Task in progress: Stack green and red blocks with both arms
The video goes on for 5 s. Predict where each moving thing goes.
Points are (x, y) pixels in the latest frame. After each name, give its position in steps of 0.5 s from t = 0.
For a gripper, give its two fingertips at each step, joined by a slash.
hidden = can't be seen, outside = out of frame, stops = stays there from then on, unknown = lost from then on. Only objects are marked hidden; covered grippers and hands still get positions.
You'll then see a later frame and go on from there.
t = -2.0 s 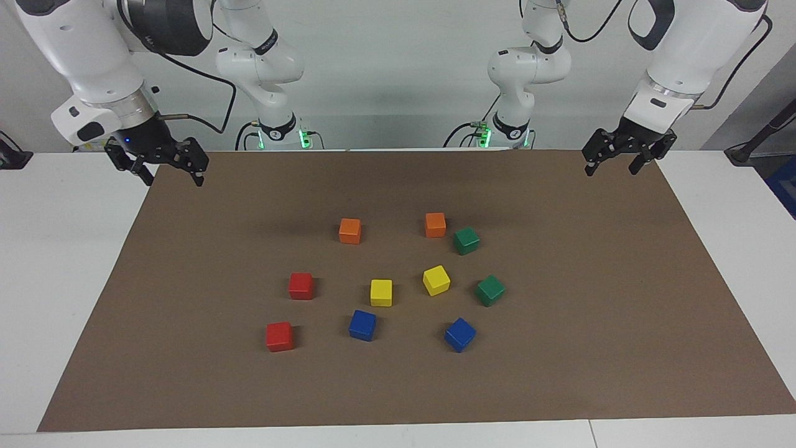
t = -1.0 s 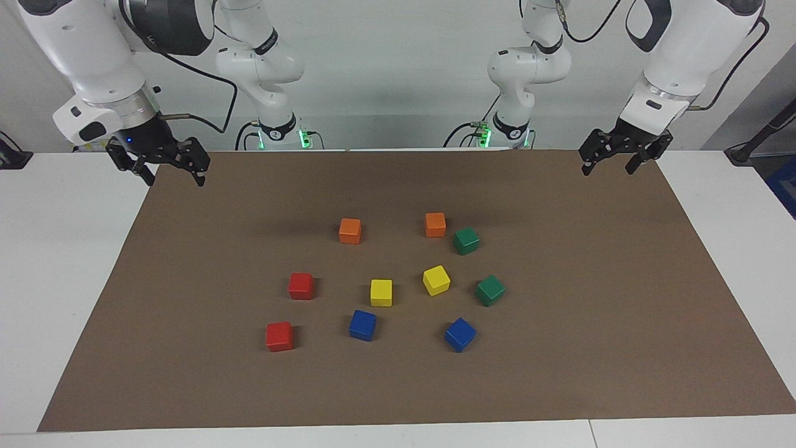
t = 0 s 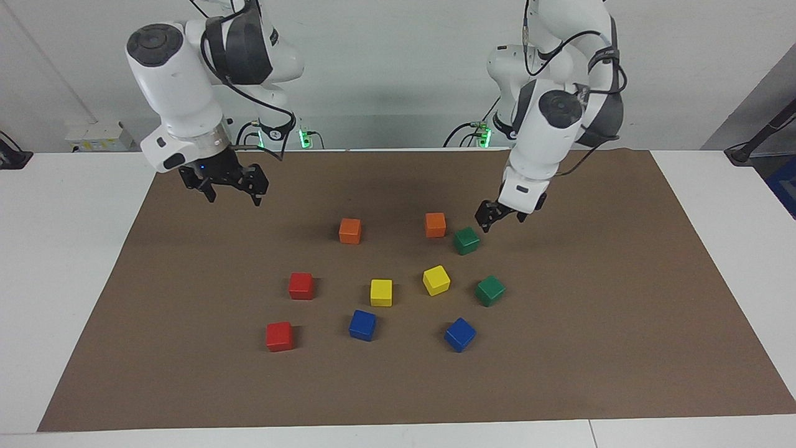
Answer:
red block: (301, 286) (301, 286) (301, 286) (301, 286) (301, 286) (302, 286) (283, 287) (241, 287) (216, 287) stops
green block: (465, 240) (465, 240) (465, 240) (465, 240) (465, 242) (531, 244) (577, 254) (588, 268) (583, 273) stops
robot's left gripper: (489, 229)/(521, 219) (458, 248)/(487, 237) (454, 249)/(482, 238) (450, 248)/(476, 237) (456, 250)/(472, 243) (517, 244)/(536, 241) (570, 256)/(589, 254) (577, 274)/(594, 271) (573, 277)/(591, 274) (572, 279)/(603, 273) (516, 287)/(545, 271)
robot's right gripper: (213, 199)/(255, 202) (249, 254)/(287, 259) (263, 271)/(299, 276) (281, 284)/(316, 288) (286, 289)/(321, 291) (290, 290)/(315, 291) (289, 291)/(309, 292) (220, 288)/(242, 286) (206, 291)/(227, 290) (207, 291)/(228, 290) (197, 290)/(232, 289)

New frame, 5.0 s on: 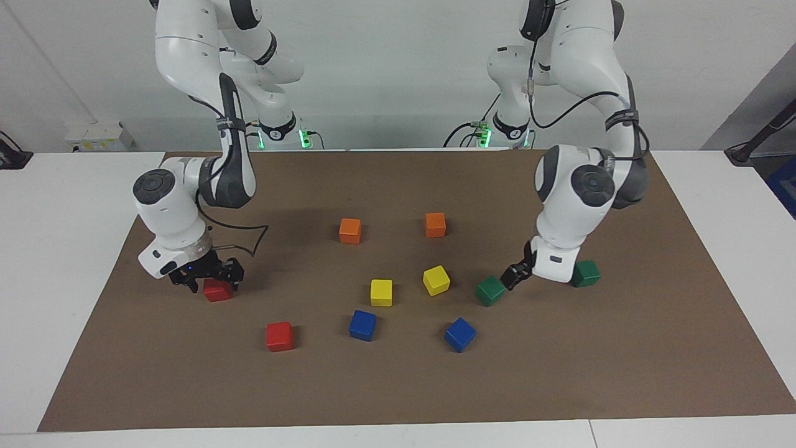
red block: (280, 336) (280, 336) (280, 336) (280, 336) (280, 336) (280, 336) (280, 336) (275, 332) (229, 298) (200, 269) (204, 275)
green block: (490, 290) (490, 290) (490, 290) (490, 290) (491, 291) (511, 277) (568, 259) (594, 258) (595, 260) (595, 261) (600, 263)
robot's left gripper: (510, 288)/(538, 272) (488, 307)/(515, 288) (482, 310)/(506, 290) (481, 308)/(504, 288) (481, 306)/(495, 292) (505, 286)/(522, 276) (583, 261)/(604, 259) (581, 264)/(601, 263) (581, 267)/(601, 265) (586, 269)/(605, 266) (587, 271)/(605, 268)
robot's right gripper: (196, 290)/(233, 288) (227, 300)/(268, 297) (245, 327)/(285, 325) (254, 336)/(294, 335) (250, 343)/(290, 342) (255, 343)/(293, 342) (265, 343)/(291, 343) (263, 338)/(285, 337) (199, 294)/(223, 292) (195, 276)/(217, 273) (199, 283)/(221, 280)

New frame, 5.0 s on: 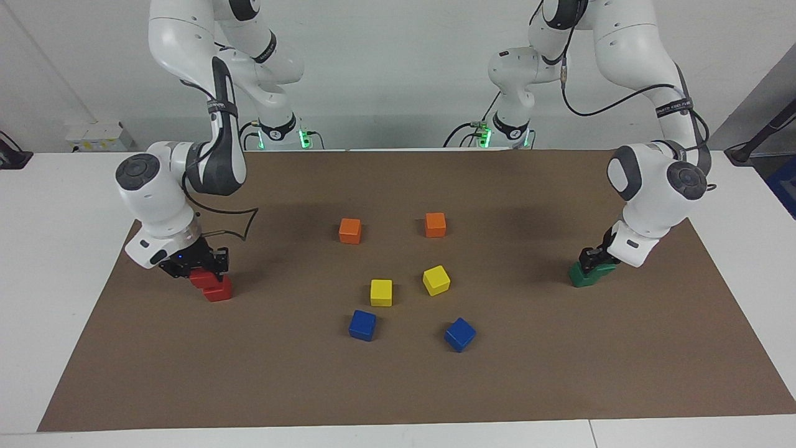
robot's left gripper: (587, 271)/(605, 268) (584, 272)/(602, 268) (578, 272)/(605, 267) (578, 263)/(611, 258) (580, 217)/(616, 213) (580, 190)/(616, 185) (577, 196)/(614, 192) (578, 194)/(615, 190) (578, 193)/(615, 189) (580, 177)/(618, 174) (585, 173)/(625, 170)
robot's right gripper: (198, 282)/(220, 280) (202, 285)/(224, 283) (200, 287)/(222, 285) (200, 287)/(222, 285) (192, 286)/(230, 282) (174, 259)/(216, 254) (161, 201)/(206, 196) (158, 175)/(204, 170) (148, 173)/(195, 171) stops

